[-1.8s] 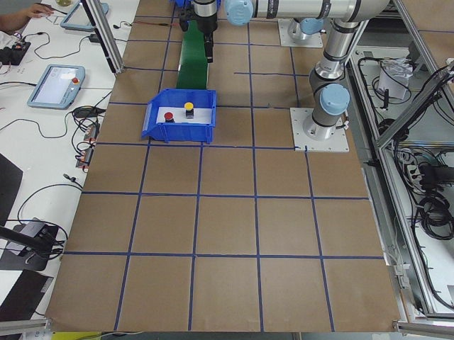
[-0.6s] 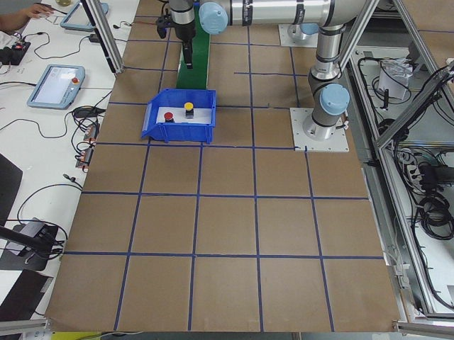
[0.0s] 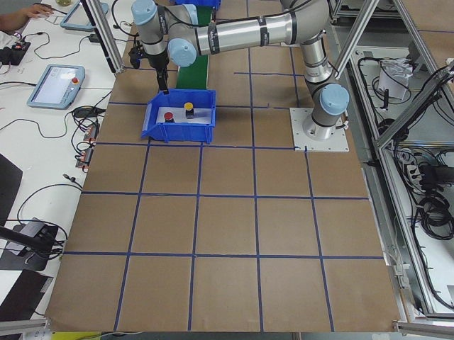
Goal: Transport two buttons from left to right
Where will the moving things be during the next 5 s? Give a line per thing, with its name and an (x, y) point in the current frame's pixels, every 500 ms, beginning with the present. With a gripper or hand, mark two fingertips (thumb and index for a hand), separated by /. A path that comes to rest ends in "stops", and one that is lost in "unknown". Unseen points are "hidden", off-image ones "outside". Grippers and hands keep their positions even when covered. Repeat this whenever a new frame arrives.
red push button: (169, 118) (169, 118) (169, 118) (169, 118) (168, 117) (166, 106) (163, 96) (169, 76) (175, 76) (181, 76) (186, 76)
robot's left gripper: (167, 93)/(167, 78) (169, 111)/(169, 97) (171, 118)/(171, 104) (171, 122)/(172, 109) (171, 121)/(172, 113) (169, 117)/(169, 111) (165, 98)/(165, 93) (174, 78)/(171, 73) (184, 76)/(179, 72) (188, 78)/(182, 75) (190, 78)/(184, 75)

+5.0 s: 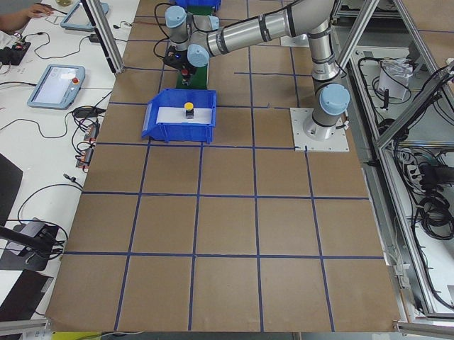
robot's left gripper: (190, 77)/(184, 75) (191, 78)/(182, 75) (190, 74)/(174, 66) (187, 84)/(174, 73) (188, 101)/(180, 86) (194, 111)/(191, 96) (192, 119)/(191, 103) stops

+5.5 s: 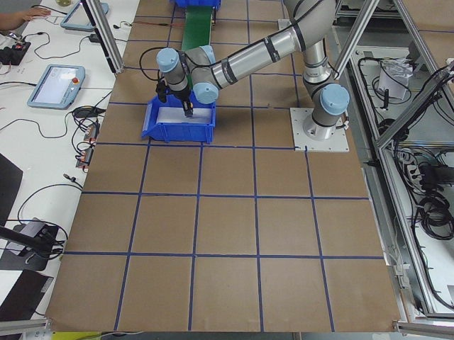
yellow push button: (188, 108) (185, 101) (186, 88) (189, 72) (187, 72) (186, 73) (187, 73) (188, 72) (189, 71) stops
human hand: (37, 19)/(48, 15) (32, 25)/(38, 22) (31, 27)/(35, 24) stops
robot's left gripper: (191, 113)/(190, 106) (188, 106)/(186, 99) (189, 89)/(185, 84) (193, 74)/(188, 70) (191, 72)/(185, 70) (190, 74)/(184, 72) (193, 74)/(183, 70) (192, 67)/(178, 59) (191, 66)/(180, 54) (200, 65)/(195, 52) (206, 59)/(207, 45)
robot's right gripper: outside outside outside outside outside outside (207, 0)/outside outside outside outside (211, 8)/(196, 6)

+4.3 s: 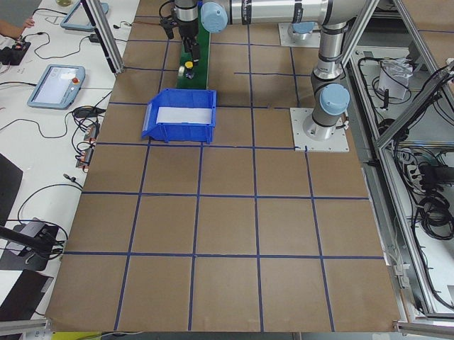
red push button: hidden hidden (193, 38) (193, 37) (193, 36) (194, 34) (194, 32) (194, 31) (194, 29) stops
yellow push button: (189, 69) (189, 68) (189, 66) (190, 64) (190, 62) (190, 60) (190, 58) (191, 56) (191, 54) stops
human hand: (31, 27)/(34, 24) (31, 27)/(34, 24) (31, 27)/(34, 24) (22, 24)/(25, 21) (11, 21)/(14, 18) (4, 19)/(6, 16) (4, 19)/(6, 16) (4, 19)/(6, 16) (4, 19)/(6, 16) (4, 19)/(6, 16) (9, 18)/(13, 14)
robot's left gripper: (195, 66)/(187, 54) (204, 61)/(204, 47) (205, 60)/(206, 46) (207, 63)/(208, 49) stops
robot's right gripper: outside (210, 4)/(196, 1) (211, 10)/(197, 9) stops

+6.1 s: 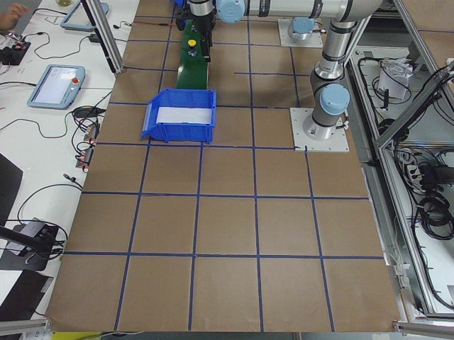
yellow push button: (192, 47) (192, 46) (192, 44) (192, 42) (193, 41) (193, 39) (193, 38) (193, 37) (194, 35) stops
human hand: (21, 16)/(28, 11) (31, 20)/(36, 16) (35, 21)/(39, 18) stops
robot's right gripper: (210, 12)/(196, 11) (208, 12)/(194, 11) (205, 11)/(191, 9) (205, 12)/(190, 10) (205, 13)/(191, 11) (205, 14)/(191, 12) (205, 14)/(191, 13) (205, 15)/(191, 13) (201, 16)/(194, 15) (196, 4)/(190, 3) outside

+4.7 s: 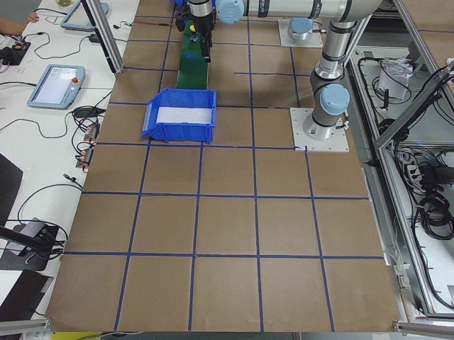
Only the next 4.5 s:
yellow push button: (194, 33) (194, 31) (194, 30) (194, 28) (194, 27) (195, 25) (195, 24) (195, 23) hidden hidden
robot's right gripper: outside outside outside outside outside outside outside (198, 4)/(183, 4) (201, 13)/(187, 12) (205, 15)/(191, 13)

